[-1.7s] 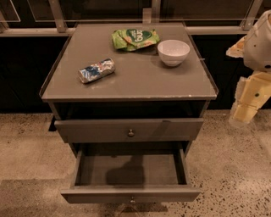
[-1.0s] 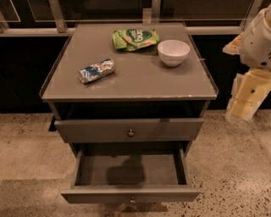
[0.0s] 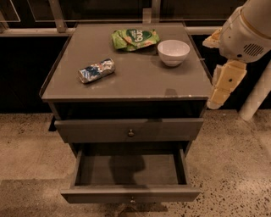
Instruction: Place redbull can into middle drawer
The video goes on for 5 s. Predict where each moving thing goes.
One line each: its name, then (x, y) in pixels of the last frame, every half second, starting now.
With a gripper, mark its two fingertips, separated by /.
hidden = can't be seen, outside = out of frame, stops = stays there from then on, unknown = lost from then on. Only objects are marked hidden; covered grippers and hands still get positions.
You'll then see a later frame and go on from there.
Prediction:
robot gripper with yellow fingers: (211, 107)/(203, 44) (189, 95)/(180, 40) (168, 84)/(156, 36) (161, 79)/(150, 32) (154, 75)/(143, 28) (142, 74)/(131, 30) (133, 75)/(120, 34) (126, 76)/(113, 37) (120, 77)/(108, 40) (116, 79)/(103, 43) (112, 81)/(100, 47)

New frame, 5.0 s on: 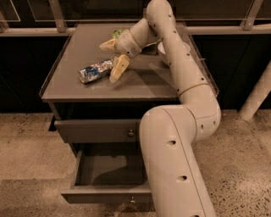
crumpled blue and silver Red Bull can: (97, 71) (96, 70) (95, 70) (95, 70) (97, 70) (104, 65) (112, 40) (116, 22) (117, 26) (118, 32) (123, 56)
robot gripper with yellow fingers: (112, 81)/(100, 47) (107, 76)/(99, 53) (102, 72)/(99, 60) (102, 72)/(99, 60) (105, 73)/(102, 61) (112, 68)/(109, 56) (121, 46)/(120, 30) (126, 31)/(128, 10) (125, 35)/(128, 14) (125, 42)/(129, 22) (128, 66)/(135, 48)

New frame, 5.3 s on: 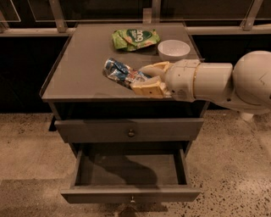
crumpled blue and silver Red Bull can: (128, 76) (128, 83) (127, 103) (130, 125) (131, 139) (131, 152) (135, 171) (135, 170) (135, 170) (137, 167) (139, 166)
robot gripper with yellow fingers: (131, 86)/(139, 70) (131, 93)/(139, 78) (130, 114)/(139, 99) (132, 136)/(141, 124) (134, 150)/(142, 137) (134, 163)/(142, 151) (138, 181)/(146, 170) (138, 181)/(146, 170) (138, 178)/(145, 169) (139, 174)/(147, 165) (141, 173)/(148, 165)

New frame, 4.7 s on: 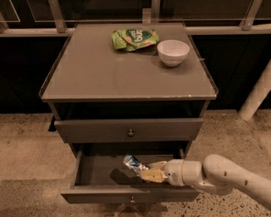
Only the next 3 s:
robot gripper with yellow fingers: (139, 174)/(147, 165) (142, 173)/(149, 165) (143, 172)/(150, 165) stops

